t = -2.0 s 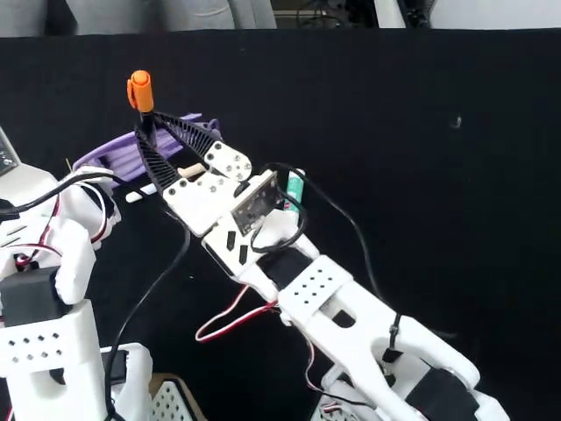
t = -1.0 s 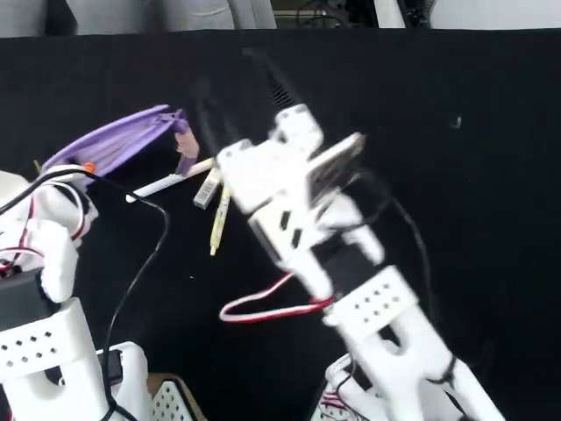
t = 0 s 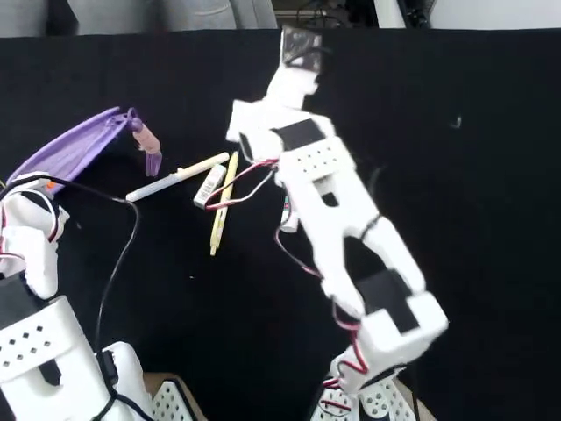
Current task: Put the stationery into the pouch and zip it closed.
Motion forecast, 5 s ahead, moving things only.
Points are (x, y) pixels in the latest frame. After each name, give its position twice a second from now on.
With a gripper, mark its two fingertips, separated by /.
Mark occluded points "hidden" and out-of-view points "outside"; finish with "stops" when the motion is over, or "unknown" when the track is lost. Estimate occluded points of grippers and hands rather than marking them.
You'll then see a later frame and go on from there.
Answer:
purple mesh zipper pouch: (68, 154) (67, 154) (66, 153) (67, 155) (67, 155) (67, 155) (67, 155) (67, 155) (67, 155) (67, 155) (80, 154)
black pen with orange cap: (79, 164) (78, 163) (77, 163) (78, 164) (79, 164) (79, 164) (79, 164) (79, 164) (79, 164) (79, 164) (90, 162)
yellow pen: (224, 203) (224, 203) (224, 203) (227, 205) (229, 207) (231, 209) (236, 200) (241, 185) (240, 156) (240, 109) (243, 101)
right gripper: (241, 123)/(279, 114) (225, 155)/(262, 147) (221, 175)/(252, 166) (228, 179)/(253, 173) (232, 181)/(252, 177) (235, 183)/(249, 180) (238, 174)/(249, 172) (239, 158)/(251, 156) (237, 127)/(249, 125) (234, 75)/(250, 73) (235, 63)/(253, 60)

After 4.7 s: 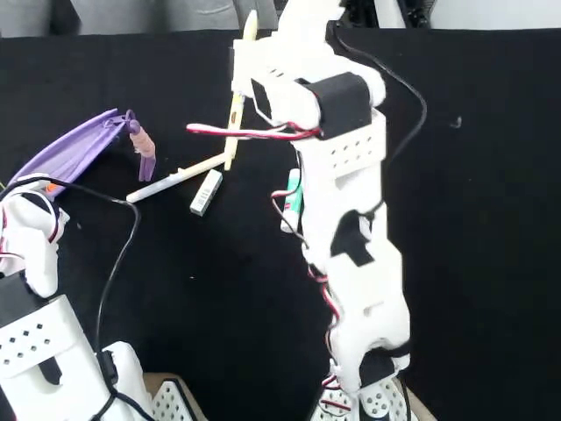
purple mesh zipper pouch: (67, 155) (88, 153) (108, 150) (108, 150) (109, 150) (115, 147) (123, 147) (124, 147) (118, 148) (112, 149) (95, 150)
black pen with orange cap: (79, 164) (98, 161) (117, 157) (117, 157) (117, 157) (123, 154) (131, 153) (130, 153) (125, 154) (120, 155) (103, 157)
yellow pen: (240, 90) (244, 108) (248, 126) (199, 131) (181, 102) (162, 109) (146, 125) (135, 129) (131, 137) (128, 145) (112, 151)
left gripper: (42, 184)/(49, 190) (59, 179)/(66, 186) (76, 175)/(83, 181) (76, 175)/(83, 181) (77, 175)/(84, 181) (82, 174)/(89, 180) (89, 172)/(96, 178) (88, 172)/(95, 178) (83, 172)/(90, 178) (78, 173)/(85, 179) (64, 176)/(71, 182)
right gripper: (233, 54)/(250, 53) (236, 68)/(256, 64) (239, 82)/(261, 76) (187, 94)/(208, 86) (177, 73)/(200, 66) (153, 94)/(175, 83) (133, 118)/(155, 104) (123, 115)/(143, 99) (136, 109)/(160, 87) (148, 104)/(178, 75) (174, 84)/(211, 52)

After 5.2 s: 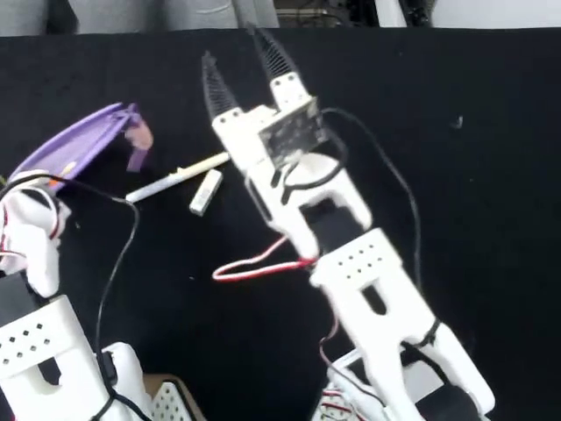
purple mesh zipper pouch: (70, 151) (41, 160) (41, 160) (41, 160) (41, 160) (41, 160) (41, 160) (42, 159) (72, 153) (110, 149) (110, 149)
black pen with orange cap: (78, 161) (48, 171) (48, 171) (48, 171) (48, 171) (48, 171) (48, 171) (49, 170) (82, 164) (117, 159) (117, 159)
yellow pen: (87, 150) (55, 158) (55, 158) (55, 158) (55, 158) (55, 158) (55, 158) (56, 157) (89, 155) (123, 154) (123, 154)
white and cream pen: (178, 177) (178, 177) (178, 177) (178, 177) (178, 177) (178, 177) (186, 197) (188, 164) hidden hidden (256, 57)
eraser with barcode sleeve: (206, 193) (206, 193) (206, 193) (206, 193) (206, 193) hidden (211, 205) stops
left gripper: (43, 182)/(50, 188) (15, 193)/(22, 199) (15, 193)/(22, 199) (15, 193)/(22, 199) (15, 193)/(22, 199) (16, 193)/(23, 199) (16, 193)/(23, 199) (17, 192)/(24, 198) (46, 182)/(53, 189) (77, 175)/(84, 181) (77, 175)/(84, 181)
right gripper: (207, 52)/(248, 24) (216, 42)/(257, 15) (197, 110)/(230, 87) (181, 176)/(196, 142) (177, 195)/(181, 161) (179, 198)/(177, 166) (182, 207)/(178, 192) (182, 171)/(180, 160) (200, 114)/(202, 103) (222, 61)/(233, 50) (224, 35)/(247, 22)

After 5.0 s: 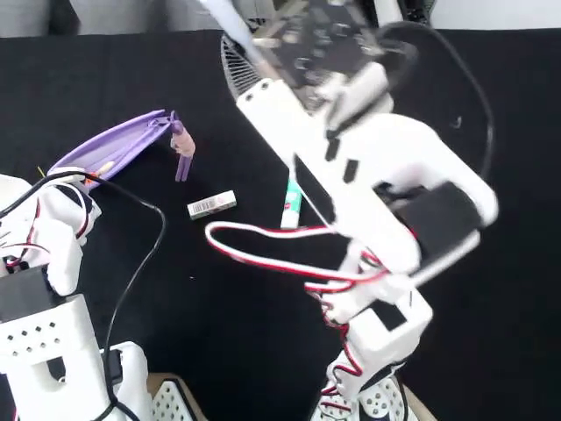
purple mesh zipper pouch: (110, 149) (110, 149) (110, 149) (110, 149) (110, 149) (110, 149) (133, 150) (139, 151) (139, 149) (140, 150) (108, 149)
black pen with orange cap: (117, 159) (117, 159) (117, 159) (117, 159) (117, 159) (117, 159) (138, 159) (143, 160) (143, 159) (144, 159) (116, 159)
yellow pen: (123, 154) (123, 154) (123, 154) (123, 154) (123, 154) (123, 154) (144, 156) (149, 157) (149, 156) (149, 157) hidden
white and cream pen: (256, 57) (260, 71) (264, 85) (240, 80) (206, 88) (203, 94) (169, 105) (151, 113) (149, 124) (154, 147) (117, 148)
left gripper: (77, 175)/(84, 181) (77, 175)/(84, 181) (77, 175)/(84, 181) (77, 175)/(84, 181) (77, 175)/(84, 181) (77, 175)/(84, 181) (97, 173)/(104, 179) (102, 173)/(109, 180) (103, 174)/(110, 180) (103, 174)/(110, 180) (73, 176)/(80, 183)
right gripper: (224, 35)/(247, 22) (229, 54)/(253, 40) (234, 73)/(260, 58) (214, 68)/(239, 57) (185, 81)/(208, 71) (185, 88)/(209, 78) (152, 101)/(177, 87) (135, 109)/(156, 95) (135, 119)/(155, 106) (139, 124)/(170, 100) (165, 96)/(202, 74)

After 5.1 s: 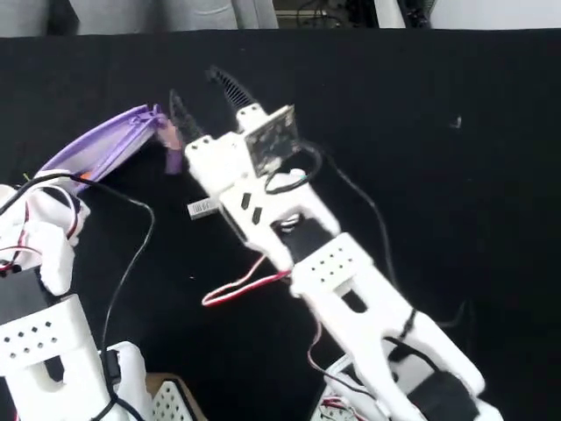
purple mesh zipper pouch: (100, 149) (77, 152) (65, 154) (53, 156) (40, 158) (39, 156) (41, 155) (52, 152) (88, 144) (129, 138) (157, 143)
black pen with orange cap: (110, 159) (84, 166) (71, 169) (58, 172) (46, 175) (42, 174) (42, 174) hidden hidden (130, 150) (144, 151)
yellow pen: hidden hidden hidden hidden (43, 156) (40, 156) (42, 156) (56, 156) (93, 150) (136, 141) (162, 144)
white and cream pen: (107, 147) (82, 149) (68, 150) (55, 151) (42, 152) (40, 151) (42, 150) (56, 149) (98, 144) (144, 136) (170, 140)
left gripper: (66, 177)/(73, 183) (46, 183)/(53, 189) (34, 187)/(41, 193) (22, 191)/(29, 197) (10, 195)/(18, 201) (9, 194)/(16, 200) (11, 193)/(18, 199) (27, 187)/(34, 193) (60, 175)/(67, 181) (93, 165)/(100, 171) (117, 160)/(123, 167)
right gripper: (172, 89)/(209, 68) (168, 92)/(198, 50) (179, 134)/(196, 94) (191, 177)/(193, 138) (202, 219)/(191, 182) (211, 216)/(202, 190) (214, 202)/(209, 186) (222, 161)/(220, 145) (237, 111)/(241, 95) (249, 74)/(261, 60) (253, 50)/(273, 34)

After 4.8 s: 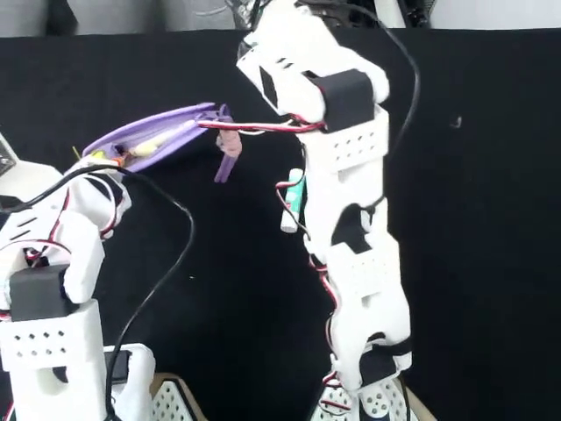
purple mesh zipper pouch: (147, 140) (171, 146) (188, 146) (179, 146) (176, 146) (175, 146) (175, 145) (175, 145) (173, 144) (169, 143) (166, 141)
yellow pen: (155, 143) (172, 146) (181, 145) (172, 146) (169, 146) (168, 146) (168, 146) (168, 146) (167, 146) (164, 145) (161, 145)
white and cream pen: (163, 139) (179, 141) (189, 141) (180, 142) (177, 142) (176, 142) (176, 142) (176, 142) (174, 142) (171, 141) (167, 140)
eraser with barcode sleeve: hidden hidden (259, 60) (215, 96) (190, 113) (179, 116) (181, 123) (185, 133) hidden hidden hidden
left gripper: (110, 161)/(117, 168) (128, 159)/(133, 166) (140, 152)/(145, 160) (132, 152)/(136, 160) (128, 152)/(133, 160) (128, 152)/(132, 160) (128, 152)/(132, 160) (128, 152)/(132, 160) (125, 151)/(130, 159) (120, 151)/(125, 159) (116, 150)/(121, 158)
right gripper: (254, 56)/(270, 42) (251, 41)/(277, 23) (231, 52)/(262, 32) (187, 93)/(214, 73) (163, 113)/(189, 93) (154, 109)/(179, 90) (155, 109)/(178, 90) (158, 112)/(180, 93) (193, 110)/(218, 95) (249, 104)/(280, 98) (306, 98)/(342, 101)

